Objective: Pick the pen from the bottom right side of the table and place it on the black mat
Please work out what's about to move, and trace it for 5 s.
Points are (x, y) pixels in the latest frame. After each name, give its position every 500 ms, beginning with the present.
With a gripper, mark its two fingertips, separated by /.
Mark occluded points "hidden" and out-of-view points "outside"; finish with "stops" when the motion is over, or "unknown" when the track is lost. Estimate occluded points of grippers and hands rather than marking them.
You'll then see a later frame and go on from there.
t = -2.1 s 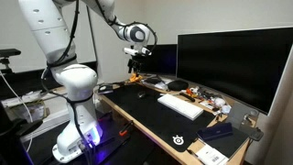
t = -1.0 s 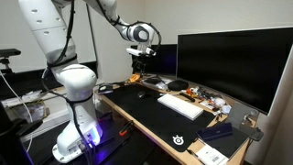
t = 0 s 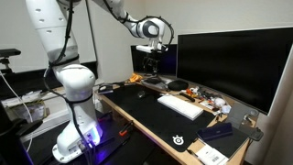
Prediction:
gripper: (153, 76)/(145, 72) (158, 76)/(151, 72) (161, 78)/(155, 73) (162, 81)/(157, 75) (163, 81)/(158, 75) (170, 85)/(165, 79) (173, 93)/(170, 85) (174, 104)/(174, 95) (178, 115)/(180, 105) stops

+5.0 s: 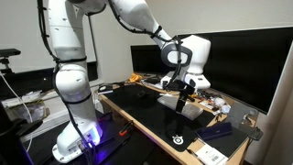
gripper: (178, 116)/(181, 107) (183, 121)/(189, 111) (191, 136)/(200, 126) (192, 147)/(203, 138) (191, 155)/(202, 145) (191, 157)/(200, 149) (194, 157)/(197, 154) (194, 156)/(196, 154) (187, 147)/(189, 145) (183, 143)/(186, 140) (182, 145)/(190, 136)

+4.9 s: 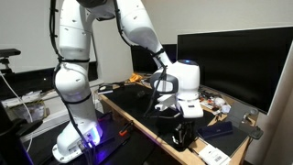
black pen: (197, 155) (197, 155) (197, 155) (198, 155) (197, 157) (195, 158) (194, 157) (191, 151) (188, 147) (188, 144) (188, 139)
gripper: (182, 145)/(189, 137) (186, 146)/(193, 139) (190, 150)/(197, 143) (194, 153)/(196, 151) (193, 154)/(194, 153) (186, 156)/(187, 154) (180, 150)/(182, 148) (177, 145)/(178, 144) (174, 145)/(175, 143) (174, 145)/(175, 143) (176, 141)/(176, 139)

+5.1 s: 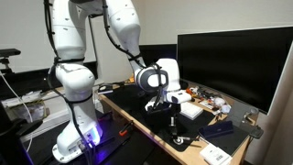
black pen: (188, 139) (180, 126) (173, 113) (168, 105) (164, 99) (159, 94) (152, 90) (152, 90) (152, 90) (150, 89) (147, 92)
gripper: (176, 139)/(176, 137) (175, 126)/(175, 125) (166, 116)/(165, 115) (161, 107)/(160, 107) (156, 103)/(155, 103) (154, 98)/(153, 98) (150, 93)/(149, 93) (150, 93)/(148, 93) (150, 93)/(149, 92) (149, 90)/(147, 90) (146, 93)/(144, 93)

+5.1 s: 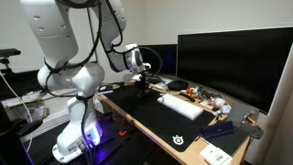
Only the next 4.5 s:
black pen: (147, 93) (146, 95) (146, 97) (145, 98) (145, 99) (145, 100) (146, 103) (147, 106) stops
gripper: (145, 94)/(144, 93) (144, 97)/(142, 97) (143, 100)/(141, 100) (142, 101)/(141, 101) (142, 102)/(140, 102) (141, 103)/(140, 103) (142, 104)/(140, 104) (144, 105)/(139, 105) (147, 103)/(138, 104) (146, 103)/(137, 104)

